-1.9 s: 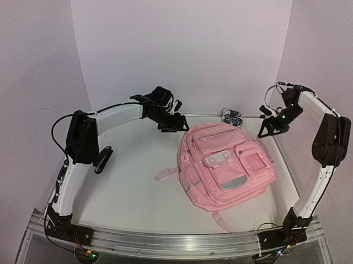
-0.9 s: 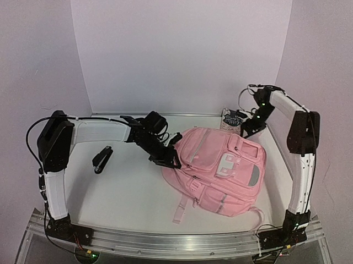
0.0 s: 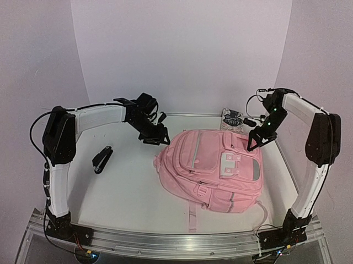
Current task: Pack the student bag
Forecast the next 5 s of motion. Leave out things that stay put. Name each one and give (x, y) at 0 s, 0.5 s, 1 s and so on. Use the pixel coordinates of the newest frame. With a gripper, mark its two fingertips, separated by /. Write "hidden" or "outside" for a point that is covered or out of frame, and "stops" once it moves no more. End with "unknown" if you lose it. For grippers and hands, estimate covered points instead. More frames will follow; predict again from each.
pink backpack: (210, 170) (211, 167) (210, 163) (209, 160) (208, 154) (204, 153) (201, 152) (197, 151) stops
robot's left gripper: (160, 144)/(170, 143) (173, 170)/(179, 170) (169, 164)/(177, 164) (165, 165)/(172, 165) (160, 136)/(165, 135) (160, 142)/(170, 141) (178, 157)/(193, 157) (170, 156)/(190, 156) (173, 150)/(197, 151) (163, 155)/(187, 154) (177, 153)/(202, 154)
robot's right gripper: (249, 149)/(260, 146) (232, 138)/(243, 135) (223, 128)/(234, 123) (238, 140)/(248, 135) (230, 140)/(240, 137) (228, 139)/(237, 138) (218, 140)/(226, 139) (212, 148)/(222, 146) (208, 148)/(218, 146) stops

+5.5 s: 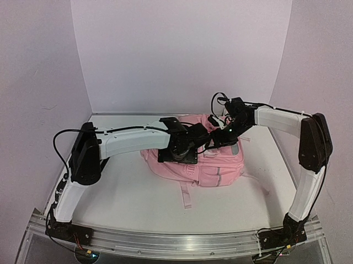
pink backpack: (195, 151) (195, 151) (195, 151) (195, 151) (195, 151) (195, 150) (191, 150) (191, 151) (197, 156) (201, 157) (201, 155)
robot's left gripper: (164, 158)/(188, 159) (148, 160)/(171, 156) (134, 156)/(155, 155) (154, 147)/(167, 150) (162, 153)/(168, 156) (172, 158)/(173, 158) (180, 167)/(181, 167) (159, 147)/(159, 147) (196, 171)/(196, 172) (199, 172)/(200, 173) (205, 168)/(205, 169)
robot's right gripper: (207, 148)/(218, 146) (207, 147)/(218, 145) (207, 147)/(218, 145) (207, 148)/(218, 145) (207, 148)/(219, 145) (210, 147)/(221, 144) (210, 146)/(221, 141) (219, 148)/(229, 142) (224, 135)/(234, 131) (228, 144)/(235, 148) (222, 153)/(228, 159)

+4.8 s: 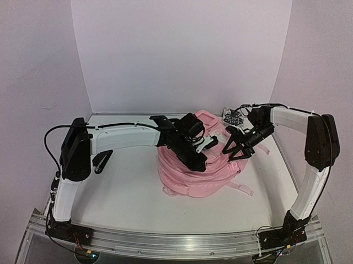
pink backpack: (201, 155) (202, 154) (202, 153) (198, 155) (193, 158) (194, 154) (194, 148) (193, 147) (185, 147) stops
robot's left gripper: (203, 169)/(203, 170) (207, 168)/(207, 168) (206, 169)/(206, 169) (175, 153)/(175, 154) (186, 174)/(187, 174) (166, 156)/(166, 157) (166, 144)/(167, 144) (130, 134)/(147, 135) (97, 156)/(117, 152) (94, 164)/(110, 161) (102, 165)/(110, 164)
robot's right gripper: (223, 153)/(230, 159) (220, 153)/(226, 159) (222, 157)/(222, 157) (227, 159)/(227, 159) (223, 150)/(223, 150) (223, 148)/(223, 147) (223, 143)/(223, 142) (221, 148)/(225, 145) (202, 154)/(209, 153) (206, 139)/(217, 127) (201, 129)/(212, 118)

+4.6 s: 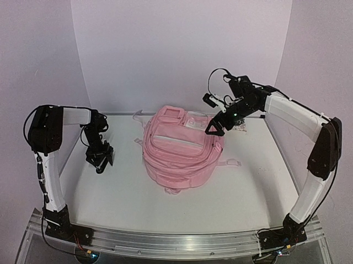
pink backpack: (182, 147) (182, 147) (182, 147) (182, 147) (182, 147) (182, 147) (182, 147) (182, 147) (180, 147) (174, 146) (173, 144)
black stapler: (103, 160) (105, 160) (108, 163) (111, 167) (114, 167) (116, 165) (117, 154) (120, 155) (123, 152) (136, 140) (154, 132)
robot's left gripper: (97, 166)/(112, 164) (104, 165)/(108, 164) (104, 163)/(109, 161) (109, 170)/(121, 168) (112, 172)/(119, 170) (114, 169)/(121, 167) (118, 157)/(125, 153) (121, 159)/(128, 155) (122, 158)/(128, 153) (140, 143)/(144, 138) (154, 136)/(158, 131)
robot's right gripper: (206, 132)/(218, 120) (199, 130)/(209, 119) (183, 138)/(192, 125) (182, 137)/(193, 125) (182, 137)/(193, 125) (178, 143)/(186, 130) (176, 149)/(182, 136) (178, 156)/(181, 144) (176, 138)/(177, 137) (163, 127)/(164, 126) (165, 119)/(166, 119)

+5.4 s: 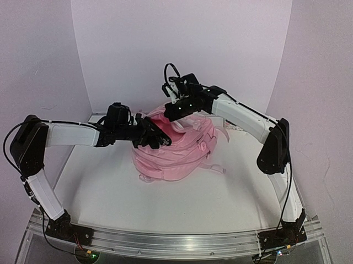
pink backpack: (174, 143) (174, 143) (176, 142) (178, 143) (177, 145) (175, 146) (176, 146) (180, 146) (189, 147) (197, 148) (200, 149)
black stapler: (158, 132) (163, 135) (165, 131) (165, 127) (164, 129) (163, 132) (166, 131) (173, 132) (184, 133) (193, 138) hidden
robot's left gripper: (158, 137)/(161, 132) (165, 144)/(168, 138) (164, 135)/(167, 129) (164, 126)/(166, 120) (156, 133)/(165, 121) (147, 142)/(157, 131) (157, 140)/(160, 135) (166, 136)/(172, 126) (145, 129)/(159, 113) (136, 131)/(151, 120) (153, 121)/(163, 118)
robot's right gripper: (167, 114)/(168, 114) (166, 115)/(167, 115) (166, 116)/(167, 115) (166, 115)/(167, 115) (166, 115)/(167, 115) (164, 117)/(166, 117) (164, 118)/(165, 118) (167, 119)/(168, 119) (180, 118)/(181, 118) (203, 129)/(206, 125) (202, 133)/(205, 128)

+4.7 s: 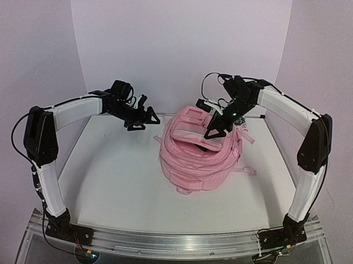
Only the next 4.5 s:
pink backpack: (200, 149) (200, 149) (203, 149) (207, 148) (207, 148) (207, 149) (206, 152) (205, 159) (205, 162) (205, 162)
robot's left gripper: (145, 128)/(159, 122) (158, 121)/(165, 117) (159, 128)/(167, 128) (164, 123)/(169, 132) (171, 123)/(175, 133) (166, 132)/(172, 142) (165, 132)/(170, 142) (171, 148)/(174, 158) (175, 148)/(176, 161) (177, 151)/(178, 161)
robot's right gripper: (206, 137)/(209, 129) (197, 136)/(200, 132) (201, 155)/(205, 150) (213, 154)/(216, 150) (222, 128)/(230, 123) (201, 120)/(209, 117) (189, 132)/(193, 129) (188, 142)/(190, 138) (208, 131)/(212, 128) (225, 147)/(229, 144)

